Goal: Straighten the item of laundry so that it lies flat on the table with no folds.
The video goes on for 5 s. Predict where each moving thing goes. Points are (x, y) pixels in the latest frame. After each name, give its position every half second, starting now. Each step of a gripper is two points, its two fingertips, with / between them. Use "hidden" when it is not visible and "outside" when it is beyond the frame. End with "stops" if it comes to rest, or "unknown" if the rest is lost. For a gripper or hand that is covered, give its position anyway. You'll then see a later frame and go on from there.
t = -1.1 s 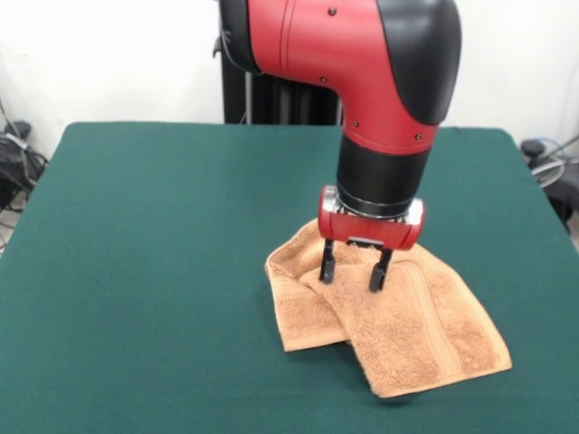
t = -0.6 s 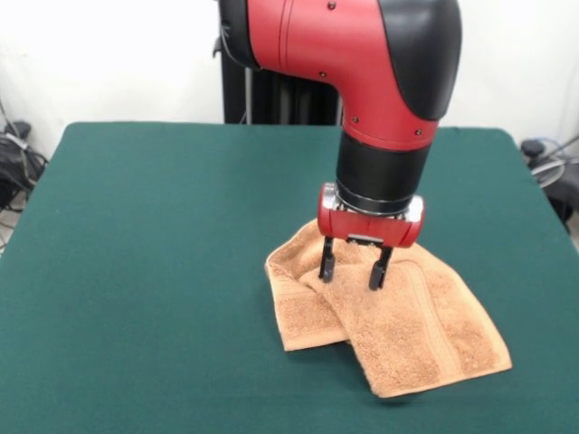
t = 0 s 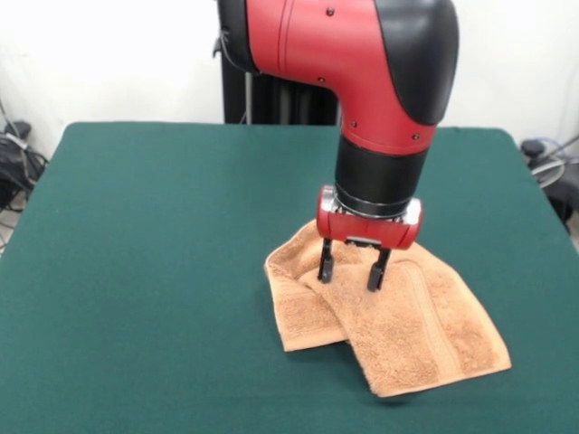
gripper: (370, 288)/(334, 283) (361, 288)/(338, 284) (349, 287)/(349, 287) (349, 287)/(349, 287) (349, 283)/(349, 283) (353, 272)/(353, 272) (355, 266)/(355, 266) (362, 262)/(343, 259) (367, 268)/(333, 262) (355, 281)/(321, 275) (351, 299)/(318, 293)

